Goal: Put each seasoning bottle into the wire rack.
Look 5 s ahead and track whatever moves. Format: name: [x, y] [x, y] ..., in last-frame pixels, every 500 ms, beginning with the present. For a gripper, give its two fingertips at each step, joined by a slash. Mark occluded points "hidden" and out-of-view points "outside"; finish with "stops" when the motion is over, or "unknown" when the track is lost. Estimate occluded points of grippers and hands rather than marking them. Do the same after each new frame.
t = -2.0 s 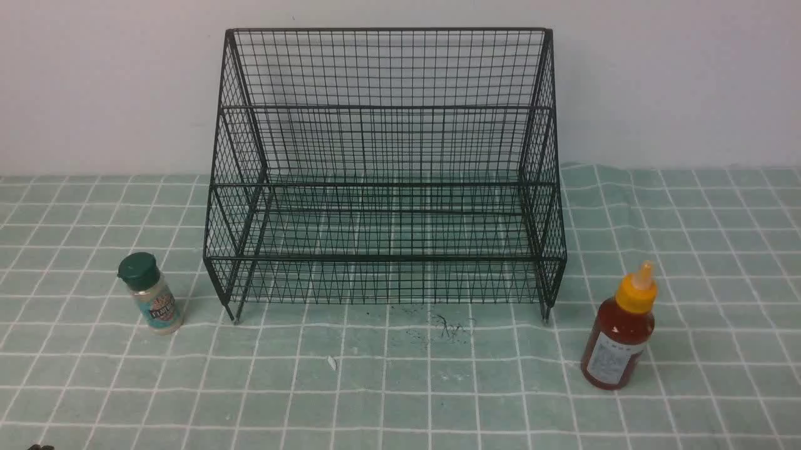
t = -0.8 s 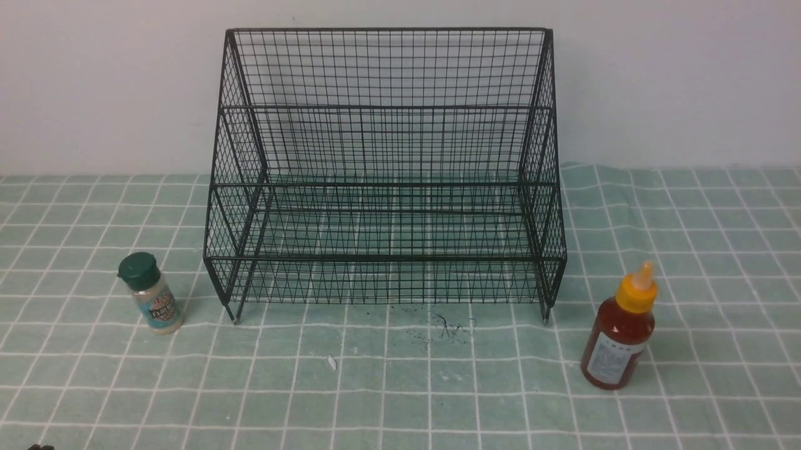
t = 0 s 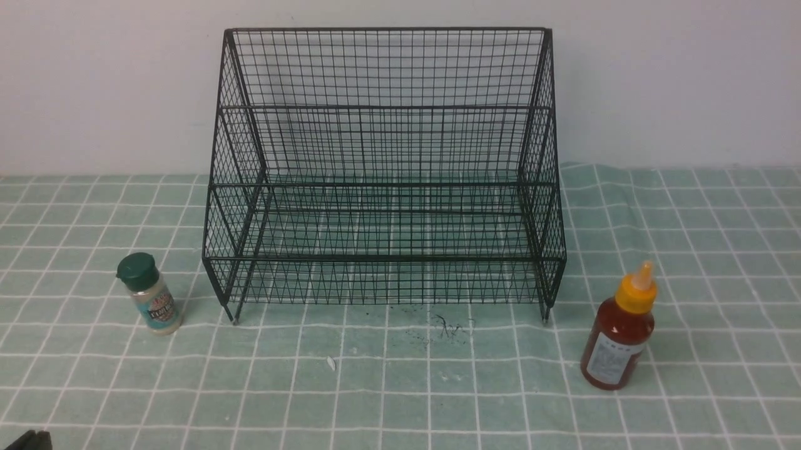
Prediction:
red sauce bottle with yellow cap: [619, 334] [619, 334] [619, 334] [652, 286] [602, 268] [551, 251] [521, 240] stops
small shaker with green cap: [150, 294] [150, 294] [150, 294] [150, 294] [150, 294] [150, 294] [150, 294] [150, 294] [150, 294] [162, 262] [176, 221]
robot's left gripper: outside outside outside outside outside outside [49, 385]/[49, 385] [113, 310]/[113, 310] [110, 228]/[122, 228] [116, 269]/[172, 270] [81, 257]/[117, 259]
robot's right gripper: outside [707, 230]/[725, 227] [616, 291]/[668, 275] [648, 237]/[679, 224] [553, 115]/[581, 107] [525, 190]/[549, 179] [510, 179]/[549, 157] outside outside outside outside

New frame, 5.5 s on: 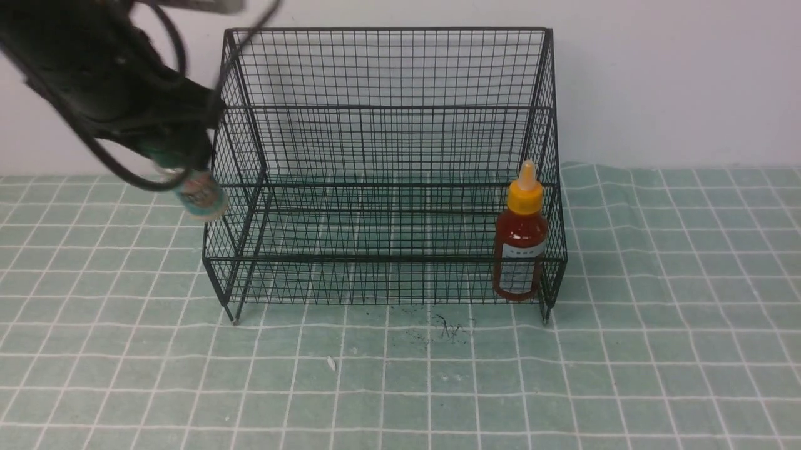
small shaker with green cap: [190, 181] [257, 234] [263, 251] stops
robot's left gripper: [165, 152]/[202, 159] [245, 214]/[275, 222] [248, 229]/[288, 239] [216, 94]/[218, 94] [15, 130]/[15, 130] outside [20, 374]/[20, 374] [33, 440]/[33, 440] outside stops

